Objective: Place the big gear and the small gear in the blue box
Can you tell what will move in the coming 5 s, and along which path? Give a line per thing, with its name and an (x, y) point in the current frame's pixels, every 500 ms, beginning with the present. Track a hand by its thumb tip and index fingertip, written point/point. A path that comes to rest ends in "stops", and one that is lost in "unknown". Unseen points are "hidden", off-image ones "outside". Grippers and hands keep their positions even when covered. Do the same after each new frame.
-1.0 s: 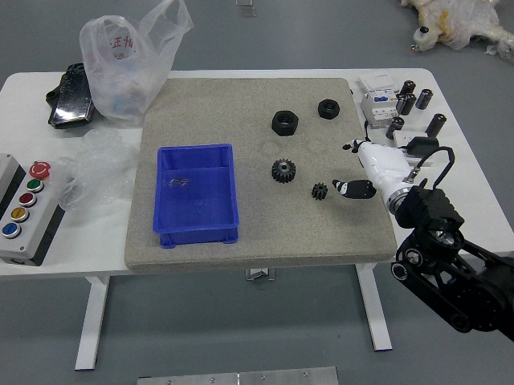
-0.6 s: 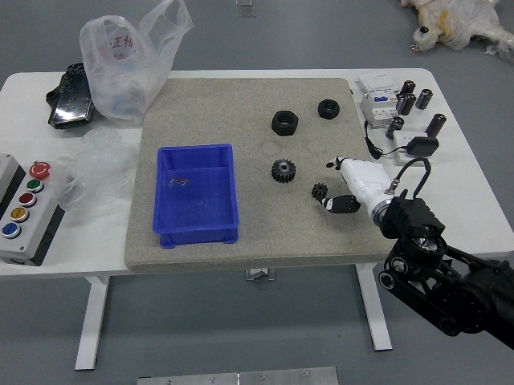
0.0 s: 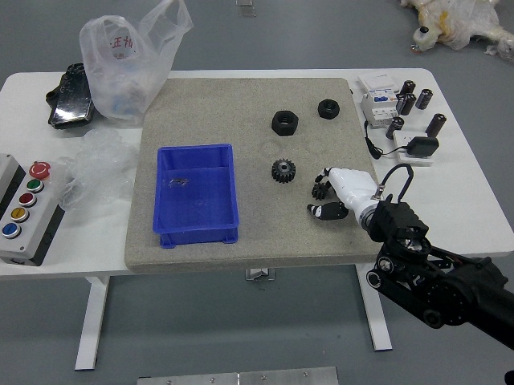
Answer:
small black gear: (320, 191) (296, 174) (193, 192) (202, 208) (210, 217) stops
big black gear: (284, 171) (284, 171) (284, 171) (284, 171) hidden (284, 171) (282, 170) (265, 144) (191, 166) (183, 198) (182, 213)
white five-fingered robot hand: (308, 207)/(316, 180) (291, 186)/(295, 163) (189, 205)/(185, 182) (202, 193)/(192, 159) (225, 167)/(221, 118) (261, 184)/(264, 139) (276, 184)/(280, 153) (262, 157)/(262, 131) (193, 184)/(183, 151) (186, 191)/(171, 147) (214, 136)/(212, 83)

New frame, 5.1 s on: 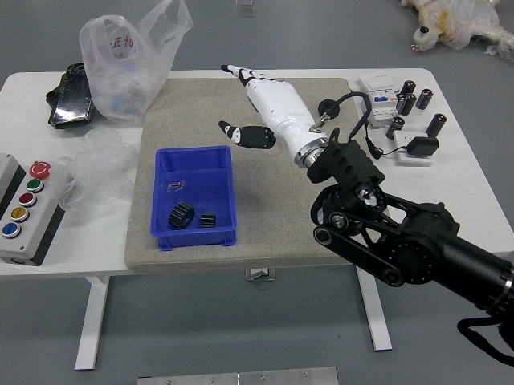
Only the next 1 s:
big black gear: (181, 216) (191, 205) (189, 207)
white five-fingered robot hand: (220, 123)/(222, 67) (312, 94)/(327, 53) (389, 90)/(405, 56)

